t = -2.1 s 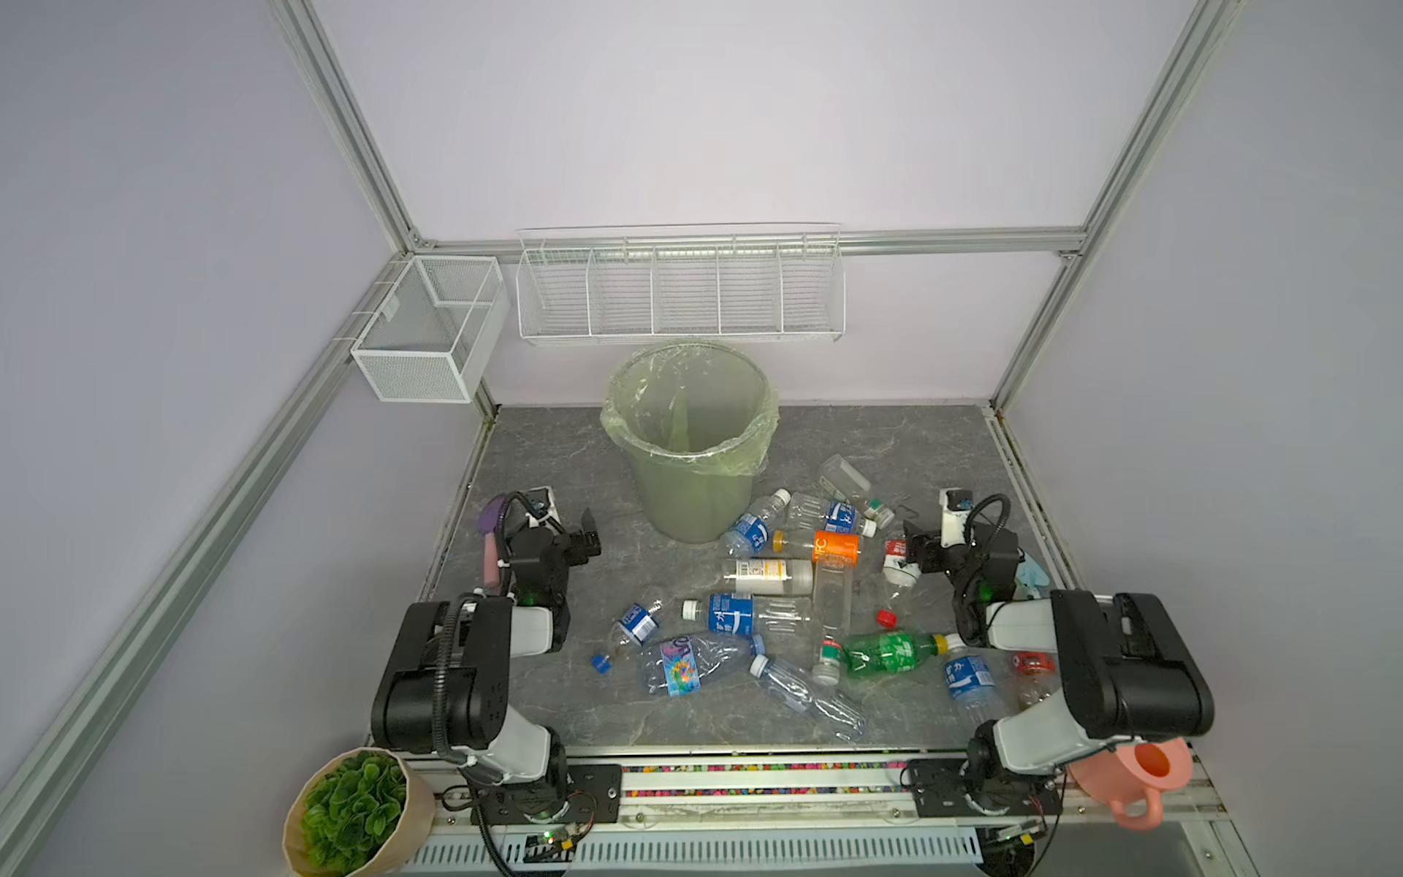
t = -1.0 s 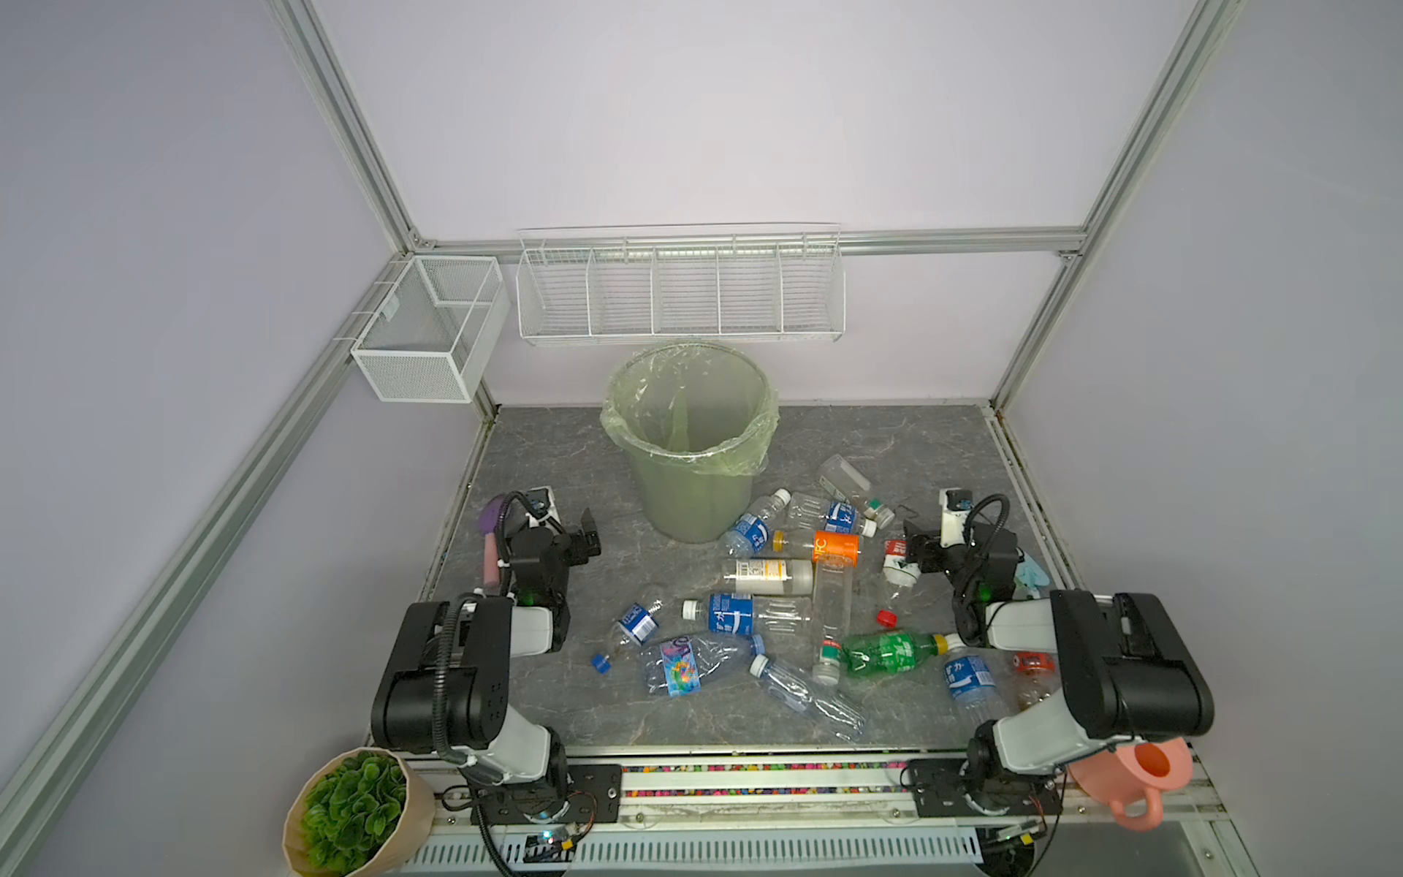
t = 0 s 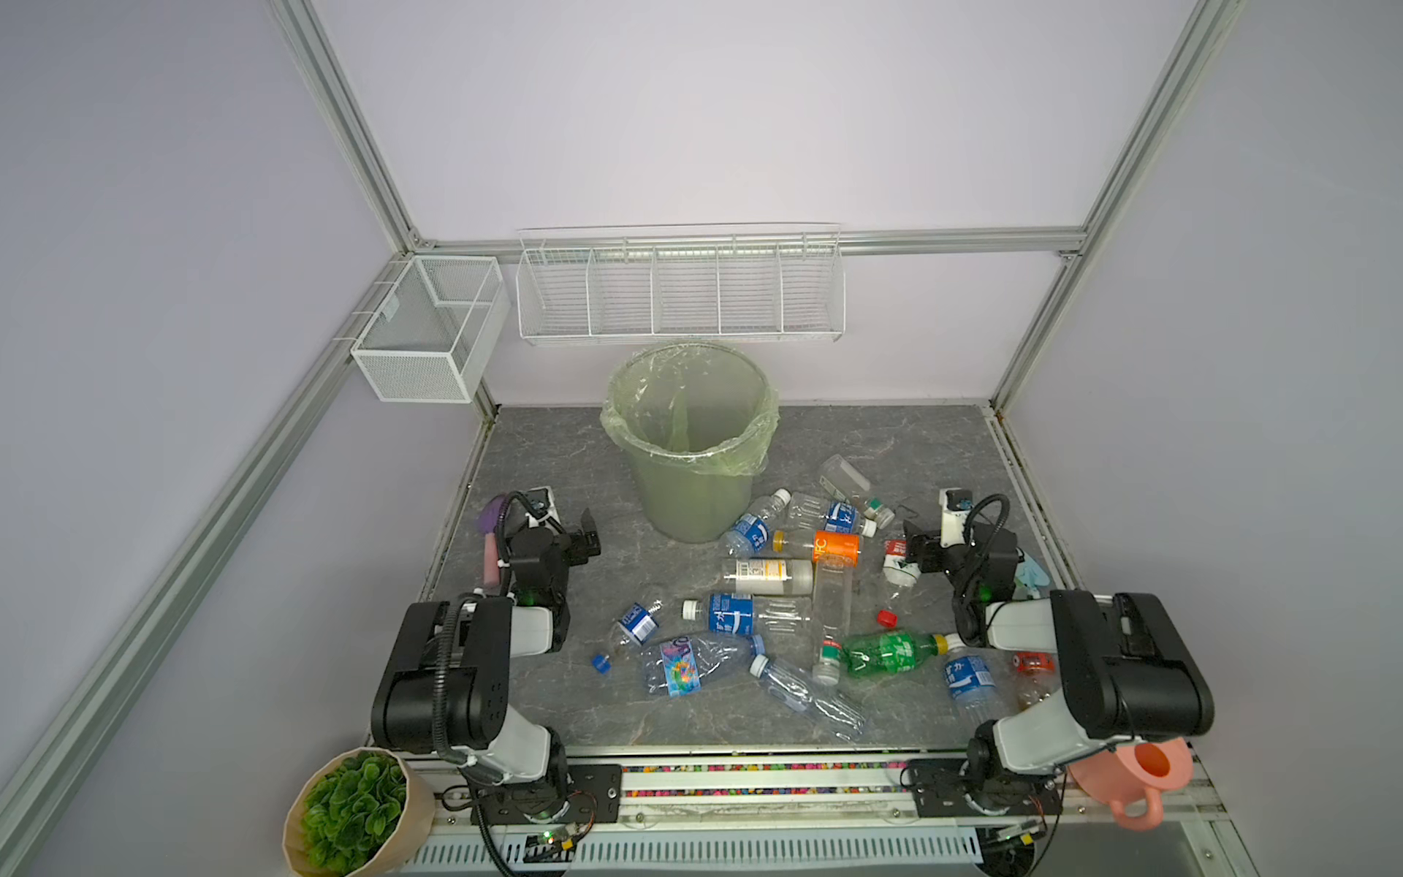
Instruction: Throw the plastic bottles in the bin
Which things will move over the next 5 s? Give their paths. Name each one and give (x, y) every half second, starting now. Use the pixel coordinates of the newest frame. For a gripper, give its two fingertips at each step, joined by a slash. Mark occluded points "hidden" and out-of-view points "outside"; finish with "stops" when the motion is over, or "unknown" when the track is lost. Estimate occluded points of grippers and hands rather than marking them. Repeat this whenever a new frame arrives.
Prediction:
robot's left gripper: (533, 521)/(588, 513) (500, 486)/(560, 469) (495, 477)/(549, 436) (607, 537)/(667, 515) (624, 599)/(679, 588) (627, 615)/(677, 604) (643, 611)/(694, 601) (643, 602)/(695, 594) (630, 588)/(680, 577) stops
robot's right gripper: (904, 522)/(948, 519) (930, 471)/(979, 472) (930, 416)/(979, 432) (845, 536)/(890, 530) (796, 631)/(839, 596) (773, 682)/(818, 636) (778, 692)/(824, 650) (769, 699)/(806, 657) (766, 704)/(798, 667) (768, 702)/(797, 671) (772, 698)/(789, 680)

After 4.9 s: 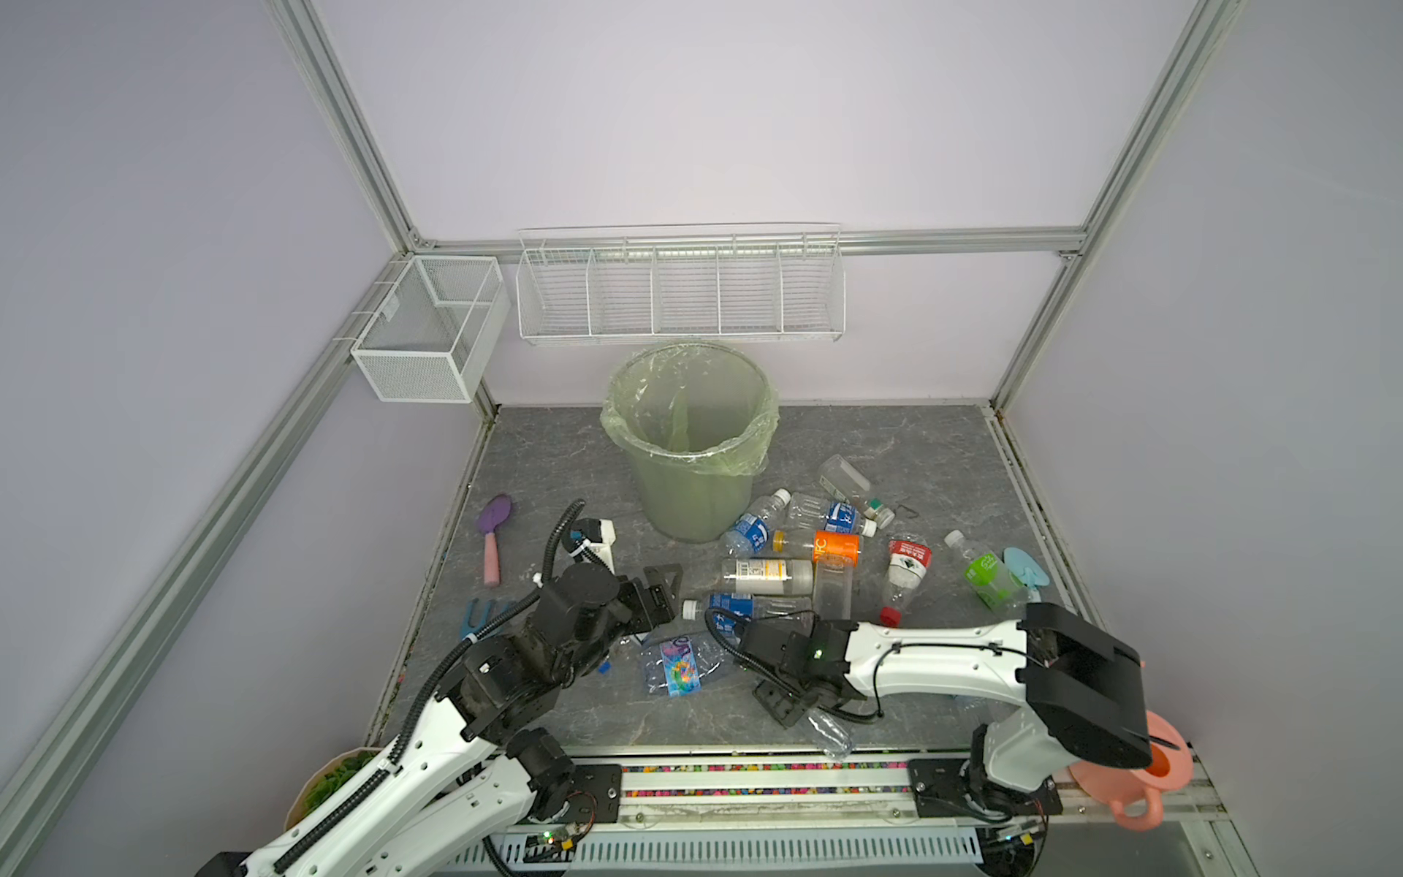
clear bottle with white cap: (807, 710) (809, 706) (819, 667) (859, 630) (874, 594) (859, 540) (828, 479) (763, 414) (740, 347) (716, 340) hidden
robot's left gripper: (627, 581)/(679, 570) (624, 575)/(676, 564) (618, 572)/(670, 563) (660, 611)/(714, 611) (657, 631)/(711, 629) (656, 631)/(709, 629) (656, 627)/(707, 626) (652, 629)/(703, 627) (651, 626)/(700, 626) (650, 622)/(699, 621) (653, 612)/(703, 613)
robot's right gripper: (770, 703)/(794, 676) (776, 695)/(792, 677) (785, 651)/(802, 634) (825, 609)/(844, 594) (843, 579)/(863, 566) (840, 523)/(862, 507) (789, 457)/(811, 439) (726, 388)/(749, 370) (709, 315)/(732, 302) (696, 307)/(716, 306) (707, 323)/(748, 326)

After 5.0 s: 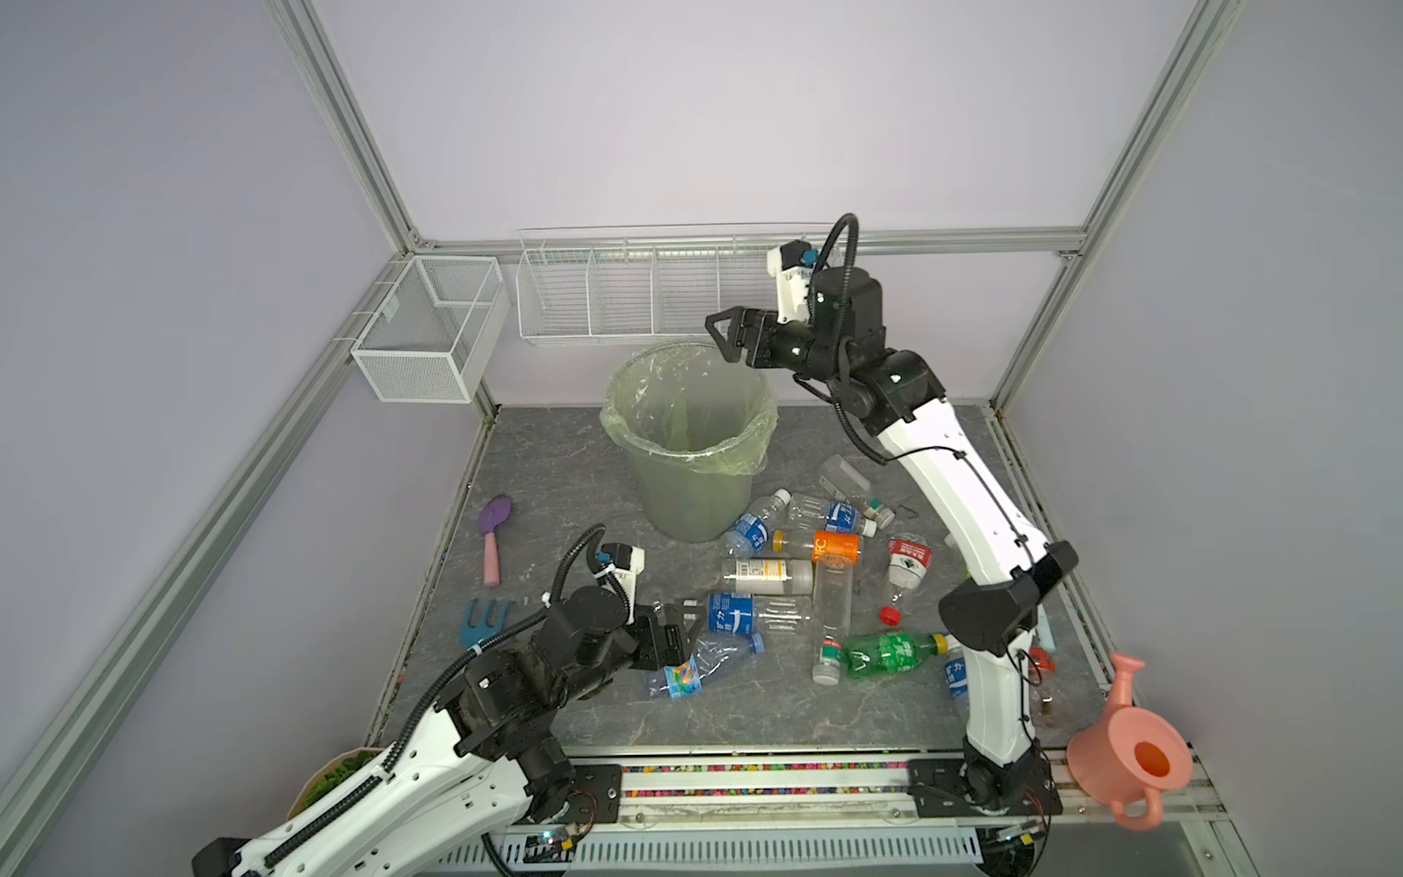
robot's left gripper: (654, 612)/(704, 613) (678, 617)/(731, 623) (736, 592)/(790, 601) (796, 571)/(848, 584) (822, 576)/(872, 590) (819, 583)/(868, 598) (813, 586)/(863, 601) (813, 591)/(862, 606) (818, 588)/(866, 603) (814, 597)/(854, 609) (818, 595)/(848, 605)
robot's right gripper: (709, 318)/(751, 320) (783, 377)/(825, 371) (869, 477)/(917, 480) (924, 540)/(974, 548) (934, 559)/(986, 568) (940, 567)/(993, 576) (940, 574)/(992, 583) (944, 576)/(995, 586) (950, 579)/(1001, 591) stops

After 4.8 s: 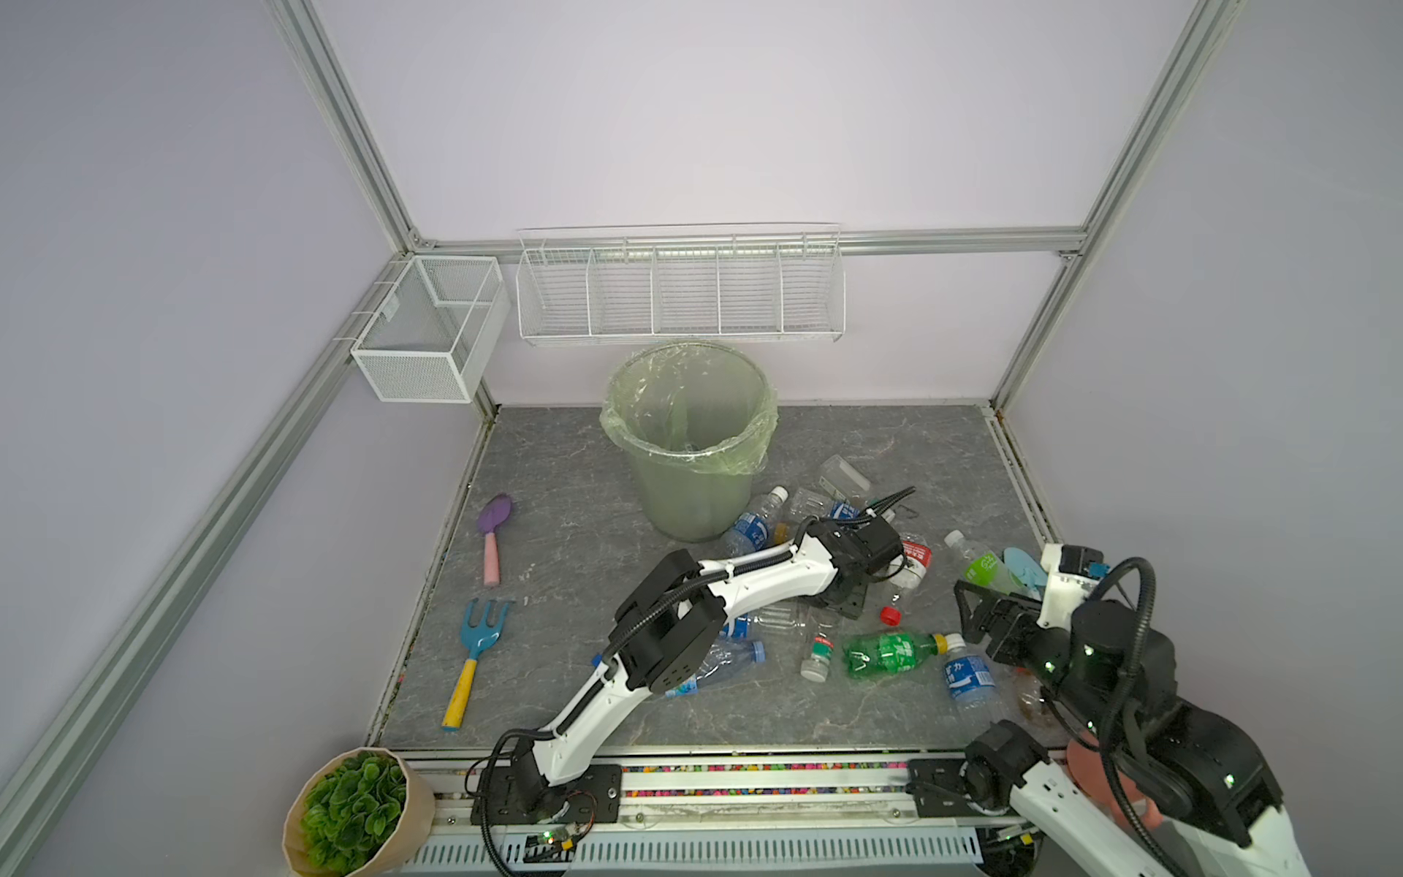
clear bottle with red-green label: (827, 618) (831, 601) (834, 581) (822, 545) (800, 501) (769, 445) (735, 389) (709, 348) (696, 365) hidden hidden
robot's left gripper: (818, 596)/(849, 606) (824, 579)/(855, 587) (827, 546)/(860, 554) (818, 503)/(852, 510) (794, 456)/(829, 464) (764, 403)/(801, 411) (719, 344)/(759, 351) (691, 305)/(728, 308) (681, 325)/(719, 323) (656, 320)/(727, 315) (627, 357)/(702, 354)
robot's right gripper: (958, 584)/(1008, 597) (962, 590)/(1014, 604) (969, 590)/(1021, 605) (956, 593)/(1008, 607) (932, 600)/(983, 611) (926, 604)/(976, 615) stops

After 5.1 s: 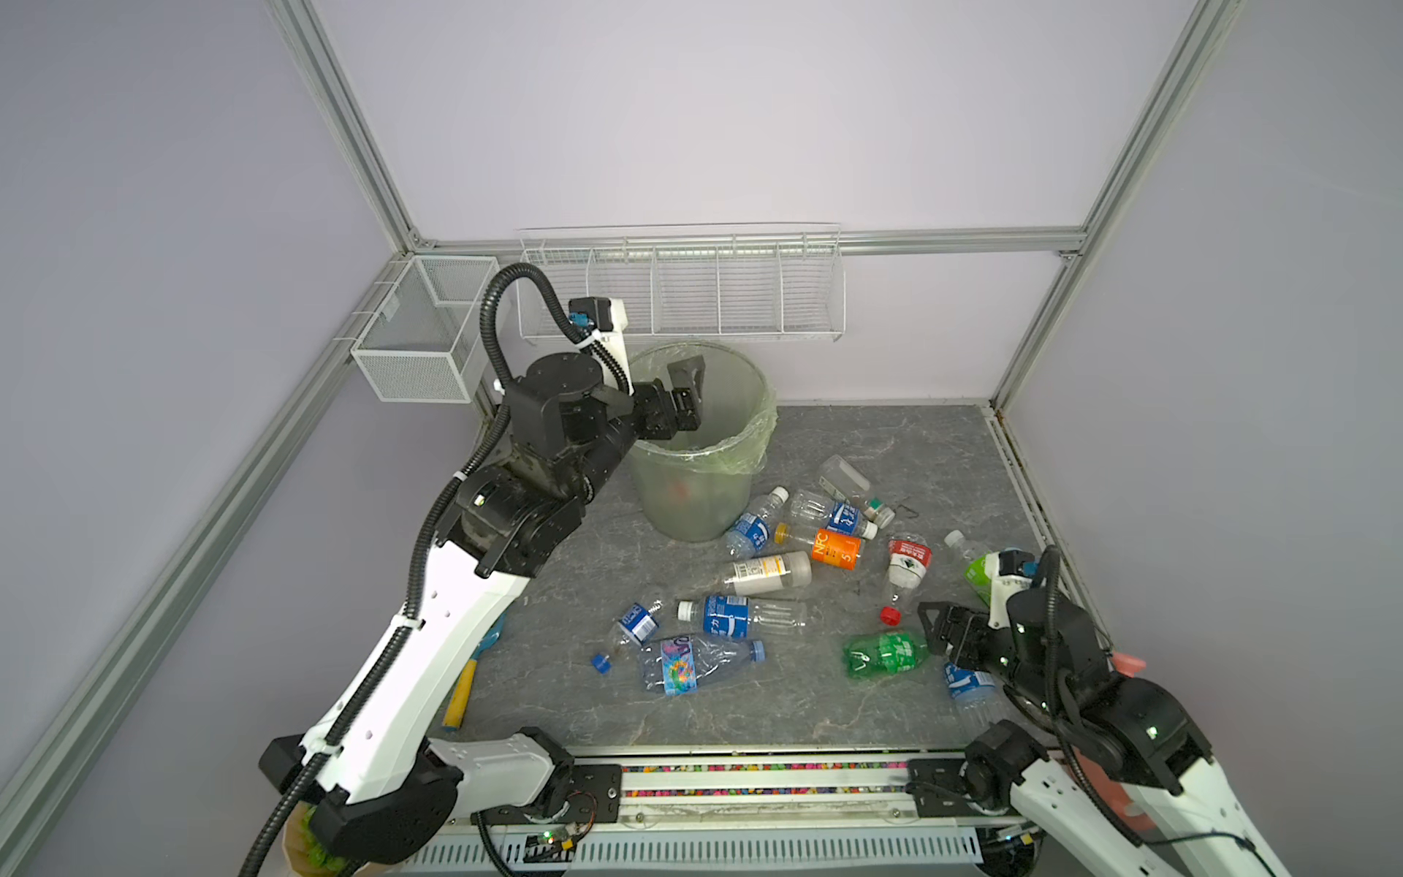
green bottle with yellow cap: (890, 653) (890, 653) (890, 653) (890, 653) (890, 653) (894, 658) (897, 660) (903, 658) (912, 616) (893, 532) (864, 498)
water bottle with light blue label: (973, 688) (973, 688) (973, 688) (973, 688) (973, 688) (973, 688) (971, 688) (965, 691) (956, 693) stops
robot's left gripper: (627, 367)/(701, 365) (648, 466)/(716, 471) (638, 520)/(702, 519) (641, 553)/(701, 550) (641, 556)/(701, 553) (640, 559)/(699, 555) (637, 560)/(696, 555) (636, 562)/(695, 557) (635, 573)/(694, 568) (633, 582)/(690, 575) (639, 594)/(694, 587)
robot's right gripper: (920, 606)/(970, 617) (893, 602)/(945, 619) (890, 610)/(937, 645) (882, 626)/(925, 665) (872, 633)/(918, 678) (875, 644)/(909, 679) (880, 650)/(906, 675) (885, 647)/(913, 672) (893, 598)/(924, 619) (865, 513)/(896, 515) (831, 494)/(861, 484)

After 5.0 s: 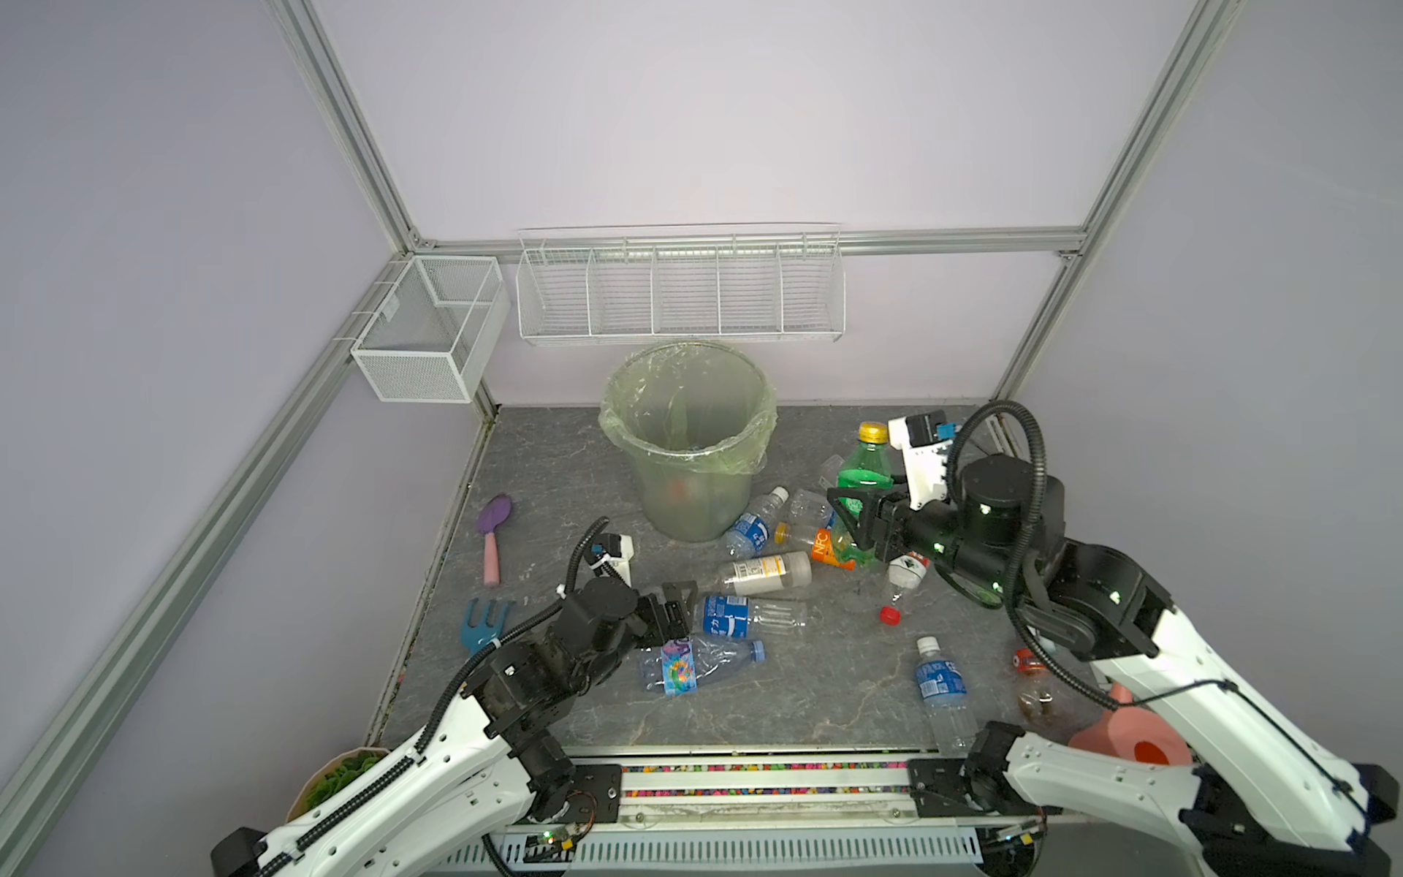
green bottle with yellow cap: (862, 496) (822, 408) (738, 335) (681, 399) (659, 445) (674, 446) (689, 447) stops
robot's left gripper: (639, 595)/(694, 587) (638, 615)/(689, 603) (643, 616)/(692, 605) (641, 610)/(691, 600) (650, 612)/(704, 606) (677, 617)/(731, 609) (740, 615)/(795, 594) (753, 621)/(798, 580) (753, 627)/(793, 581) (745, 624)/(782, 578) (743, 633)/(780, 588)
robot's right gripper: (828, 492)/(859, 482) (787, 405)/(820, 392) (708, 313)/(744, 302) (704, 380)/(754, 368) (784, 440)/(836, 424) (851, 554)/(900, 544) (876, 570)/(927, 568) (906, 573)/(959, 577) (909, 576)/(963, 581) stops

